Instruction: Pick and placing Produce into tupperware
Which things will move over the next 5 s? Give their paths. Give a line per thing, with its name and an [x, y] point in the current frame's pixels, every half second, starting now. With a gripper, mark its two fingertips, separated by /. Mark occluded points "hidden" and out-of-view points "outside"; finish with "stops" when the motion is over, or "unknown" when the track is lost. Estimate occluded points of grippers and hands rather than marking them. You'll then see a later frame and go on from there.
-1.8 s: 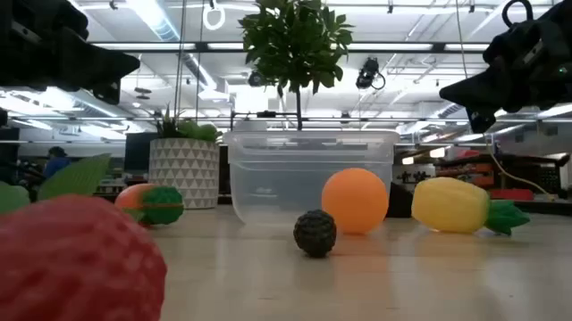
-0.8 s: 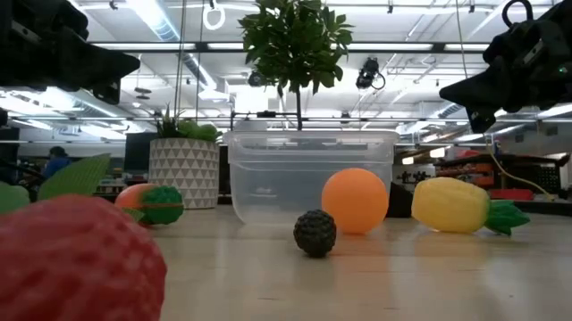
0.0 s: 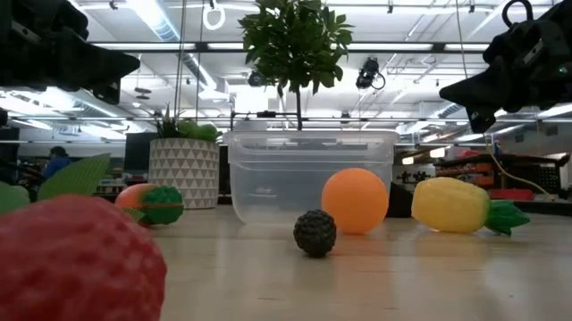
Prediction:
robot's left gripper: [138, 66]/[136, 64] [139, 66]/[136, 63] [138, 65]/[136, 63] [146, 45]/[145, 43] outside outside outside outside outside [162, 52]/[144, 37] [154, 175]/[109, 166]
robot's right gripper: [439, 96]/[438, 97] [439, 96]/[438, 97] [439, 96]/[438, 97] [438, 93]/[438, 94] [448, 14]/[447, 16] outside outside outside outside outside [475, 6]/[472, 17]

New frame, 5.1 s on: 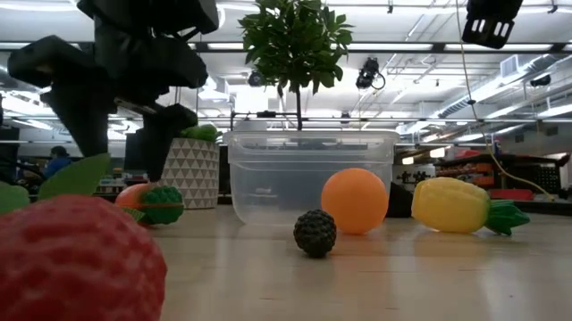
orange toy carrot: [148, 204] [148, 204] [148, 204] [148, 204] [150, 204] [155, 199] [151, 179] [133, 179] [101, 201] [108, 201] [100, 202]
robot's left gripper: [156, 180]/[104, 172] [193, 172]/[138, 165] [175, 211]/[107, 209] [173, 223]/[109, 226] [171, 224]/[122, 227] [166, 223]/[130, 226] [168, 185]/[134, 182] [178, 124]/[147, 113] [164, 119]/[144, 105] [140, 166]/[120, 156] [133, 165]/[109, 156]
robot's right gripper: [475, 6]/[471, 18] [471, 5]/[467, 19] [466, 4]/[463, 18] stops

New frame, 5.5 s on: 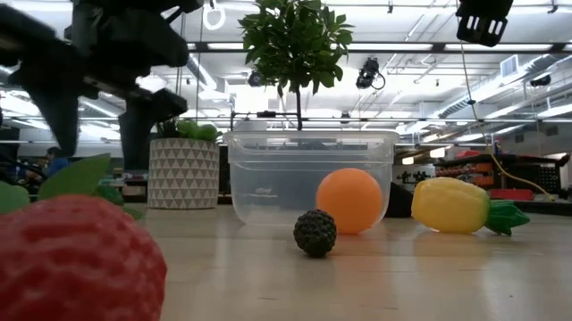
orange toy carrot: [89, 203] [93, 203] [96, 203] [98, 203] [94, 203] [93, 203] [95, 203] [96, 203] [95, 182] [102, 137] [130, 192]
robot's left gripper: [131, 168]/[73, 156] [106, 206]/[40, 203] [119, 204]/[68, 200] [121, 216]/[74, 214] [119, 215]/[77, 213] [119, 215]/[77, 214] [107, 228]/[65, 230] [104, 229]/[65, 230] [112, 199]/[72, 196] [129, 159]/[91, 149] [186, 105]/[170, 95]

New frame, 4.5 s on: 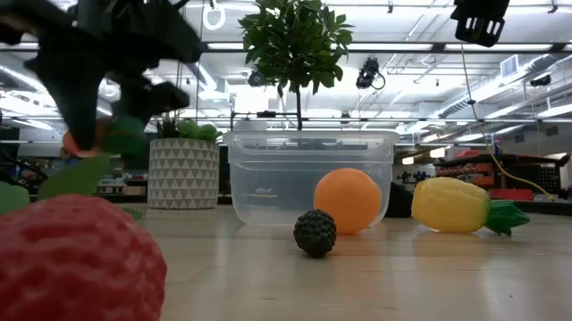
orange toy carrot: [102, 137] [130, 192] [127, 203] [132, 203] [151, 203] [145, 203] [146, 204] [145, 204] [149, 200] [165, 185] [161, 121]
robot's left gripper: [129, 159]/[91, 149] [186, 105]/[170, 95] [168, 149]/[168, 136] [158, 168]/[186, 156] [153, 164]/[127, 159] [139, 194]/[110, 187] [154, 191]/[127, 178] [135, 228]/[97, 221] [134, 227]/[110, 222] [161, 210]/[142, 202] [148, 152]/[120, 130]

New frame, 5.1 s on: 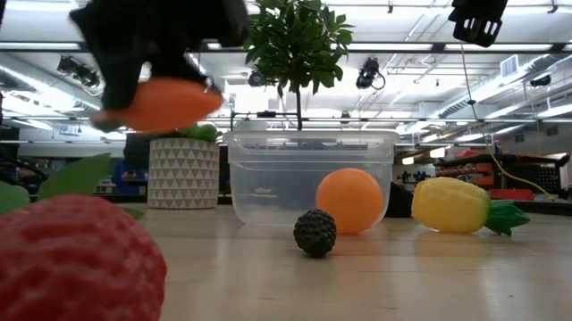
orange toy carrot: [159, 106] [273, 86] [283, 122] [293, 158] [294, 178] [294, 198] stops
robot's left gripper: [156, 132]/[128, 108] [269, 102]/[264, 91] [290, 134]/[287, 123] [288, 147]/[284, 135] [286, 142]/[283, 129] [240, 105]/[232, 85] [250, 25]/[250, 8] [95, 19]/outside [106, 97]/outside [136, 137]/outside [97, 185]/outside
robot's right gripper: [454, 7]/[451, 20] [454, 7]/[451, 20] [453, 6]/[450, 19] [453, 6]/[450, 19] [454, 5]/[451, 18] [468, 2]/[463, 15] outside/[460, 14] [447, 2]/[445, 15] [441, 10]/[441, 23] [448, 5]/[446, 19] outside/[462, 6]

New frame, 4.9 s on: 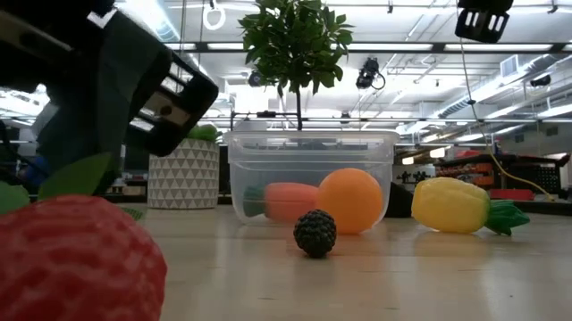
red toy strawberry: [71, 259] [71, 259] [72, 259] [75, 259] [70, 259] [70, 259] [69, 258] [88, 235] [197, 125] [292, 47] [333, 93]
robot's left gripper: [103, 182]/outside [89, 204]/outside [90, 203]/outside [136, 200]/[6, 173] [99, 191]/outside [103, 221]/outside [89, 215]/outside [47, 207]/outside [7, 251]/[2, 250] outside [330, 86]/[330, 86]

